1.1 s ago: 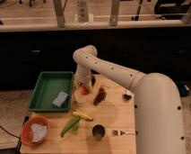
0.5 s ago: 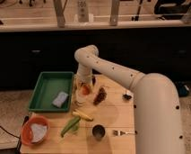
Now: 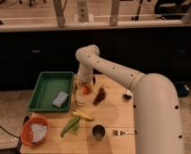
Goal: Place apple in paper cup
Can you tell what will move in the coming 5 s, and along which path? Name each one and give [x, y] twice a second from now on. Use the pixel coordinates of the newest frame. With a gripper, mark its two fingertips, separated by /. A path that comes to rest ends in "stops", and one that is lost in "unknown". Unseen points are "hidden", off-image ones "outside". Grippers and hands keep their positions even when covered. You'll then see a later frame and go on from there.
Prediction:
red apple: [86, 90] [84, 92] [82, 94] [80, 96] stops
robot's right gripper: [87, 93]/[77, 91] [91, 93]/[72, 90] [91, 93]/[71, 90] [90, 92]/[71, 89] stops

